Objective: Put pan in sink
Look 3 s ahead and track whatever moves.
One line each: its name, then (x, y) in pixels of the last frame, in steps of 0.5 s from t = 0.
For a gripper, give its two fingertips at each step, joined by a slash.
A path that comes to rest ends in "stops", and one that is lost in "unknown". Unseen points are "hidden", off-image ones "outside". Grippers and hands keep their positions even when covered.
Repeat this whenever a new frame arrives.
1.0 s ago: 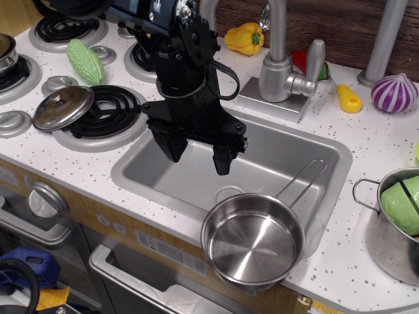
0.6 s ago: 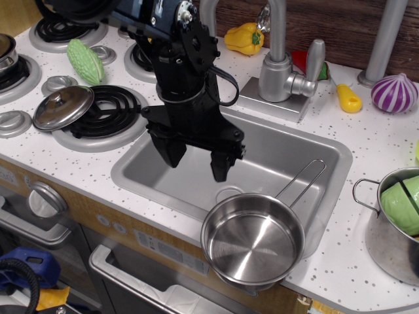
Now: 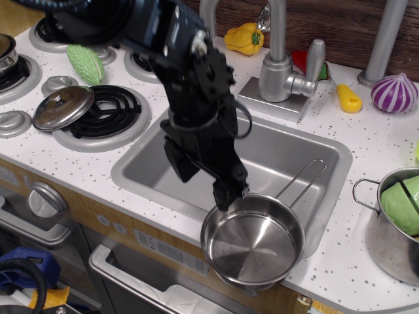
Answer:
silver pan with wire handle: (254, 238) (254, 238) (254, 238) (239, 238) (220, 209) (207, 182) (208, 175)
black robot gripper: (185, 182)/(223, 210) (189, 208)/(224, 240) (187, 224)/(217, 256) (194, 230)/(202, 239) (185, 187)/(192, 196) (178, 160)/(184, 168) (183, 153)/(188, 160)

